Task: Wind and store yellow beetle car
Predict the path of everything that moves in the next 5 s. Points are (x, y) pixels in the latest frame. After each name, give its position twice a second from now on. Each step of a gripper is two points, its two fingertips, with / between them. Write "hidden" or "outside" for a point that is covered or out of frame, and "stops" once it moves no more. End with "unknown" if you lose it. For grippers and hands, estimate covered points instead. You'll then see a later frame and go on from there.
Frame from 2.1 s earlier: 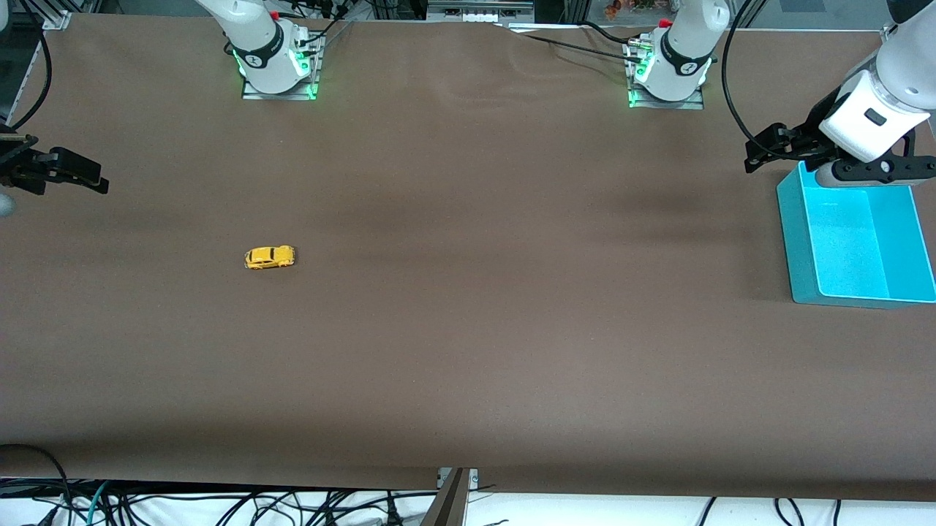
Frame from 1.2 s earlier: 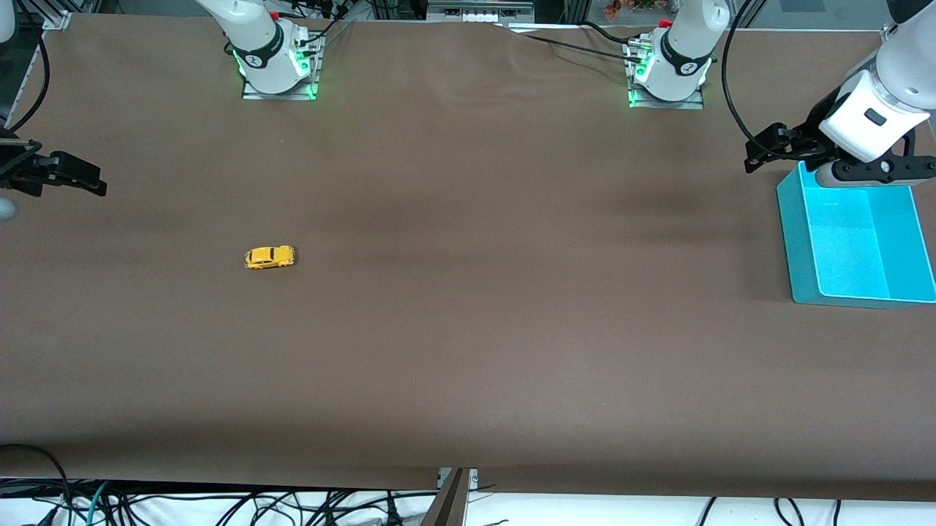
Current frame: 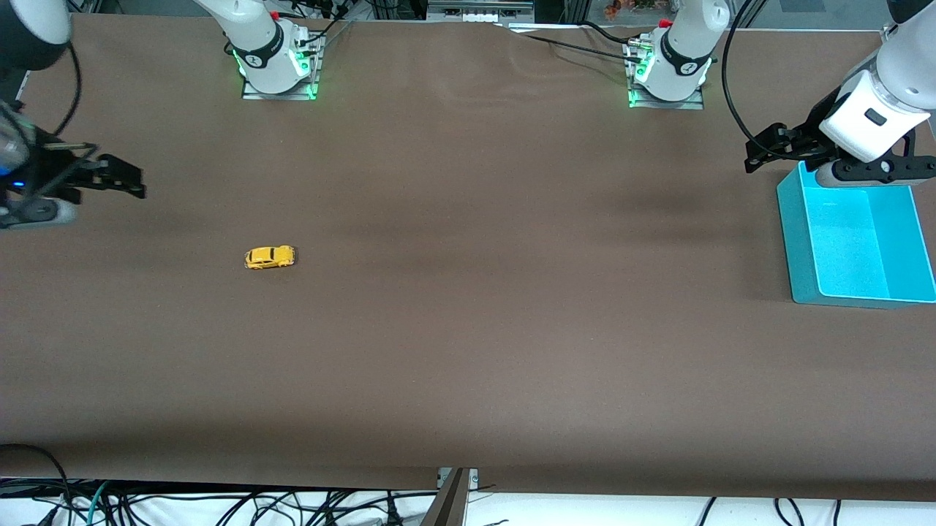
yellow beetle toy car: (271, 257) (271, 257) (271, 257) (271, 257) (271, 257) (271, 257) (271, 257) (271, 257) (270, 262) (262, 262) (236, 265)
robot's right gripper: (85, 199)/(144, 193) (211, 216)/(263, 200) (231, 242)/(268, 210) (239, 270)/(257, 230) (242, 273)/(251, 236) (247, 274)/(250, 238) (258, 275)/(260, 241) (269, 272)/(269, 248) (269, 268)/(269, 254) (262, 269)/(262, 255) (226, 272)/(227, 258)

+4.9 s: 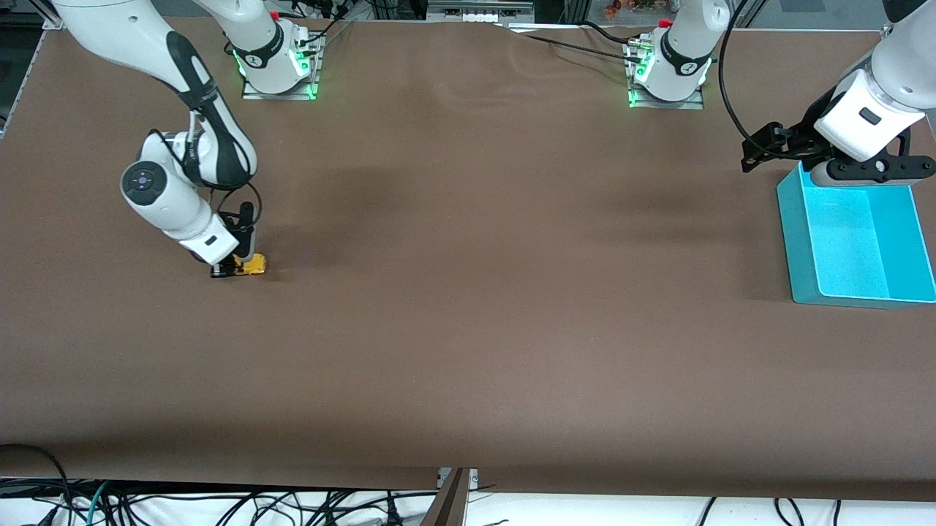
yellow beetle toy car: (241, 264) (216, 266) (216, 267) (298, 264) (466, 258) (645, 252) (736, 248) (755, 247) stops
robot's left gripper: (747, 166)/(802, 165) (745, 165)/(800, 165) (745, 165)/(800, 165) (745, 165)/(800, 165) (744, 165)/(799, 165) (744, 165)/(799, 165) (744, 164)/(799, 164) (743, 158)/(797, 158) (759, 152)/(809, 171) (799, 169)/(837, 204) (797, 201)/(817, 241)
robot's right gripper: (238, 271)/(239, 257) (199, 273)/(201, 259) (198, 276)/(201, 258) (179, 294)/(184, 257) (167, 301)/(175, 261) (153, 303)/(172, 259) (129, 272)/(167, 237) (118, 224)/(168, 205) (113, 215)/(166, 200) (63, 219)/(124, 208) (44, 217)/(107, 209)

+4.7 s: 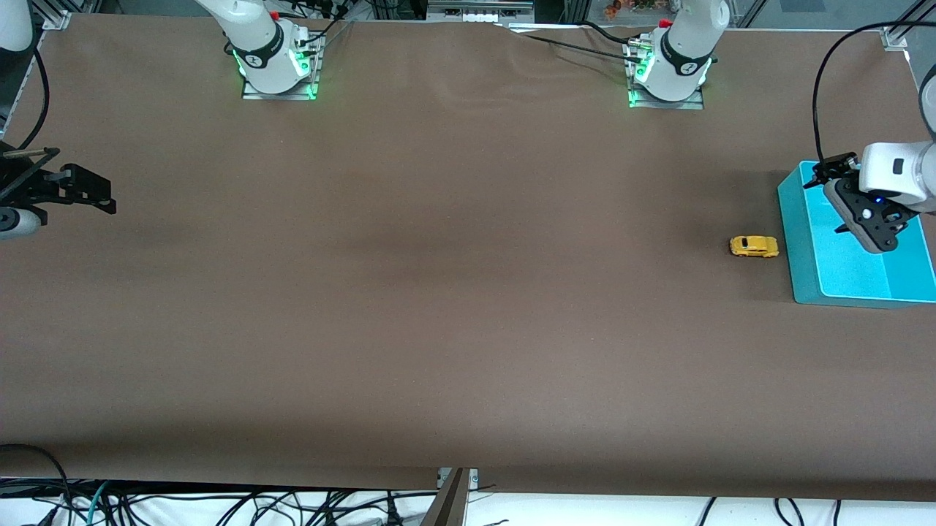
yellow beetle toy car: (755, 247) (755, 247) (755, 247) (755, 247) (755, 247) (749, 236) (760, 214) (820, 198) (859, 210) (844, 222) (833, 224)
robot's left gripper: (810, 186)/(839, 226) (785, 205)/(800, 244) (761, 215)/(771, 252) (753, 221)/(763, 257) (751, 226)/(758, 255) (751, 233)/(753, 251) (749, 200)/(749, 221) (835, 180)/(836, 202) (871, 201)/(871, 221) (849, 211)/(851, 229) (838, 211)/(840, 239)

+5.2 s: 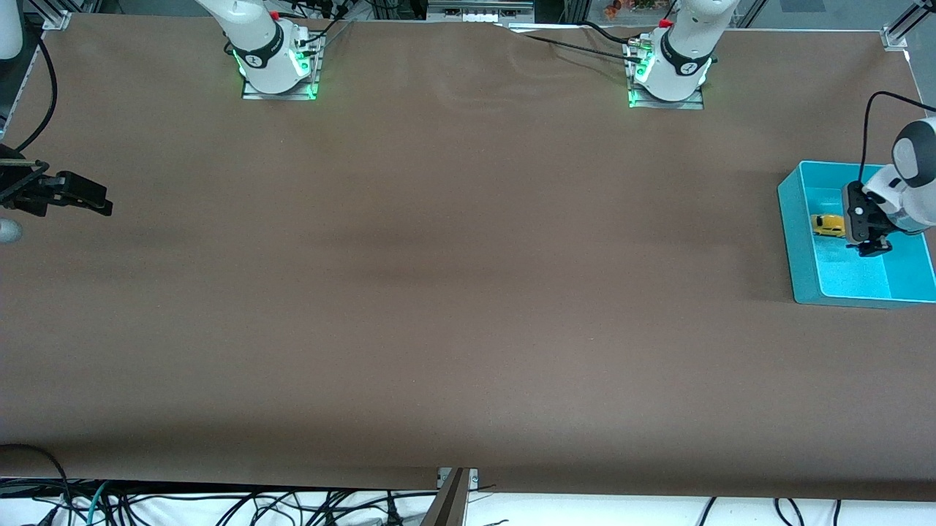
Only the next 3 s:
robot's left gripper: (848, 208)/(852, 244) (894, 203)/(897, 247) (817, 230)/(832, 277) (724, 235)/(750, 276) (708, 219)/(750, 254) (747, 206)/(803, 218) (767, 190)/(822, 190)

